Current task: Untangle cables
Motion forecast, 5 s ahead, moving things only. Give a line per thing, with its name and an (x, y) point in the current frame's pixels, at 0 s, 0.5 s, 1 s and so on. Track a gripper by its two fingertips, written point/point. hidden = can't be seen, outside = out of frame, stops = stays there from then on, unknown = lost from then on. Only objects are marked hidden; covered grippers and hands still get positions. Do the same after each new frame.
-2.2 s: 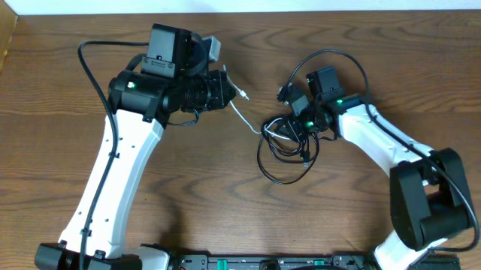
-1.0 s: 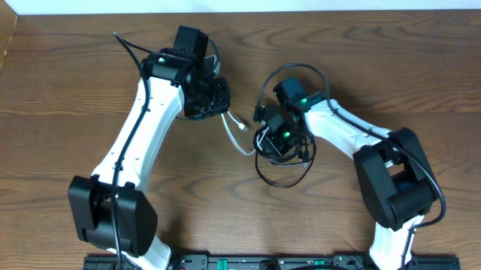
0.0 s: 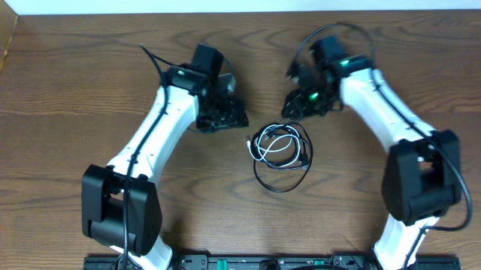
white cable: (275, 146) (275, 146) (275, 146) (275, 146) (286, 146) (276, 140) (262, 121) (257, 112) (259, 113) (258, 113) (253, 113)
black cable: (283, 154) (283, 154) (283, 154) (283, 154) (290, 154) (277, 143) (254, 119) (253, 113) (262, 114) (265, 116) (261, 118)
robot's left gripper: (226, 127)/(247, 124) (251, 135)/(268, 133) (252, 139)/(269, 137) (245, 145)/(262, 143) (260, 144)/(265, 144) (259, 119)/(261, 119) (257, 101)/(258, 102) (251, 88)/(252, 88) (259, 90)/(260, 90) (228, 79)/(229, 78) (217, 82)/(217, 81)
robot's right gripper: (284, 113)/(295, 111) (311, 102)/(326, 102) (311, 103)/(329, 103) (311, 105)/(330, 105) (312, 104)/(332, 104) (300, 105)/(317, 103) (288, 103)/(302, 98) (273, 104)/(287, 99) (282, 90)/(282, 90) (342, 108)/(342, 108) (376, 107)/(376, 107)

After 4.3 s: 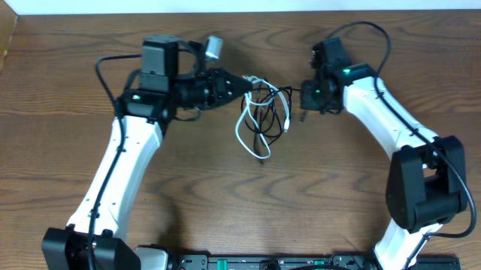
white cable: (261, 113) (255, 113) (249, 113) (243, 113) (238, 116) (265, 111) (268, 108) (271, 111) (278, 116) stops
black cable: (267, 115) (262, 117) (258, 120) (253, 122) (249, 126) (255, 113) (266, 109) (271, 112) (277, 117) stops
robot's left gripper: (248, 86)/(249, 86) (216, 79)/(217, 79) (232, 82)/(233, 82) (249, 91)/(249, 90) (255, 90)/(256, 89) (242, 78)/(242, 77) (229, 77)/(229, 76) (260, 98)/(275, 97) (273, 115)/(285, 114) (275, 120)/(288, 118) (279, 111)/(280, 111)
robot's right gripper: (313, 102)/(313, 102) (377, 114)/(377, 114) (323, 90)/(332, 90) (270, 105)/(279, 94) (264, 102)/(266, 99) (299, 106)/(299, 106) (315, 108)/(315, 108) (319, 85)/(319, 85) (323, 91)/(323, 91) (324, 92)/(324, 92) (331, 95)/(332, 95)

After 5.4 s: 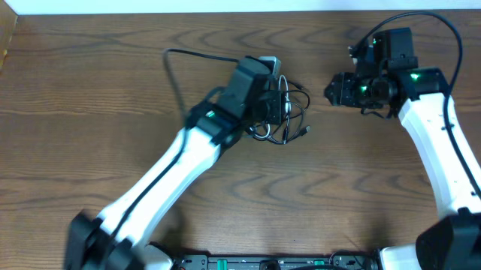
white cable: (272, 113) (256, 124) (256, 110) (257, 96) (245, 88) (244, 88) (250, 67) (269, 63) (296, 70) (326, 82) (324, 85)
black cable: (280, 115) (266, 129) (262, 129) (258, 130) (253, 129) (251, 127) (263, 106) (285, 107) (299, 111) stops
robot's left gripper: (283, 100)/(284, 100) (271, 80)/(273, 80) (262, 29)/(263, 29) (253, 14)/(255, 14) outside outside (205, 36)/(206, 36) (211, 55)/(213, 55) (210, 102)/(241, 91) (248, 106)/(275, 104) (273, 99)/(296, 102)
robot's right gripper: (324, 91)/(344, 94) (300, 87)/(326, 84) (290, 93)/(316, 87) (282, 99)/(305, 91) (268, 124)/(282, 102) (245, 98)/(245, 98) (277, 32)/(277, 32) (315, 33)/(315, 33) (316, 45)/(316, 45) (314, 50)/(314, 50) (315, 54)/(315, 54)

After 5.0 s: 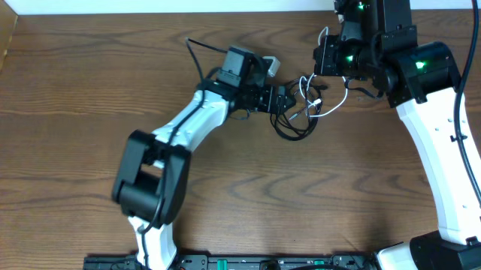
white cable: (324, 85) (294, 82) (264, 79) (234, 76) (241, 76) (247, 76) (251, 84) (251, 91) (230, 100) (215, 105) (220, 103)
black cable: (297, 112) (272, 103) (248, 93) (223, 84) (227, 83) (231, 83) (236, 73) (247, 76) (242, 90) (230, 89) (232, 83)
robot's left gripper: (273, 99)/(296, 102) (267, 105)/(268, 105) (198, 74)/(200, 73) (222, 65)/(223, 65) (237, 67)/(238, 67) (237, 62)/(238, 62) (180, 48)/(181, 48) (171, 55)/(173, 55) (180, 66)/(181, 66) (202, 50)/(203, 50) (202, 46)/(203, 45)
robot's right gripper: (315, 54)/(315, 54) (320, 56)/(320, 56) (403, 46)/(403, 46) (370, 45)/(392, 47) (280, 69)/(300, 66) (255, 82)/(266, 83) (321, 93)/(321, 93) (356, 97)/(356, 97) (335, 92)/(354, 96) (292, 86)/(301, 85) (237, 93)/(246, 86)

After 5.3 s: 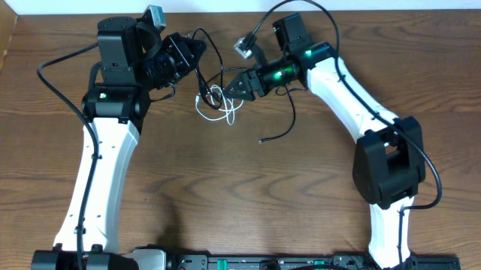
white cable: (220, 103) (220, 103) (220, 105) (222, 103) (218, 104) (216, 101) (226, 95) (283, 73) hidden hidden (435, 71)
black cable: (232, 83) (232, 83) (232, 85) (232, 84) (232, 85) (231, 84) (231, 85) (234, 90) (235, 92) (236, 93) (240, 94)
robot's left gripper: (203, 46)/(203, 46) (203, 46)/(203, 46) (203, 47)/(203, 46) (203, 47)/(204, 47) (203, 47)/(204, 47) (203, 48)/(204, 47) (203, 49)/(204, 48) (196, 62)/(197, 61) (186, 65)/(187, 65) (191, 70)/(192, 69) (207, 71)/(208, 70)
robot's right gripper: (224, 93)/(233, 87) (219, 98)/(229, 94) (220, 102)/(231, 98) (238, 93)/(254, 90) (224, 118)/(236, 110) (221, 110)/(230, 103) (222, 100)/(222, 100) (303, 50)/(303, 50) (443, 22)/(443, 22) outside outside

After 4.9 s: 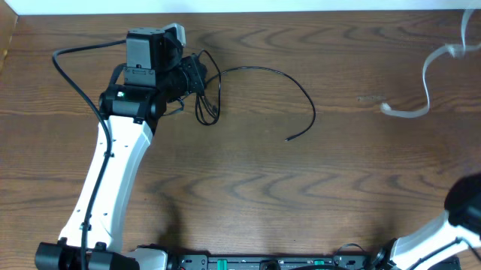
white cable: (436, 72) (433, 66) (428, 63) (419, 65) stops
black cable: (240, 94) (242, 95) (246, 96) (252, 98) (267, 88) (270, 85) (273, 81) (281, 90) (296, 89) (315, 81) (334, 72)
robot's left gripper: (204, 70)/(205, 70) (213, 73)/(214, 73) (213, 74)/(215, 74) (236, 81)/(237, 81) (264, 61)/(265, 62) (262, 46)/(262, 46) (260, 44)/(261, 44) (234, 76)/(249, 68) (216, 80)/(239, 75) (227, 82)/(249, 80) (271, 89)/(287, 98)
robot's right gripper: outside outside (454, 6)/outside outside (379, 23)/(399, 23) (296, 56)/(314, 49) (272, 70)/(281, 70) (306, 85)/(306, 85) (304, 64)/(304, 64) (322, 16)/(322, 16) (331, 7)/(331, 7)

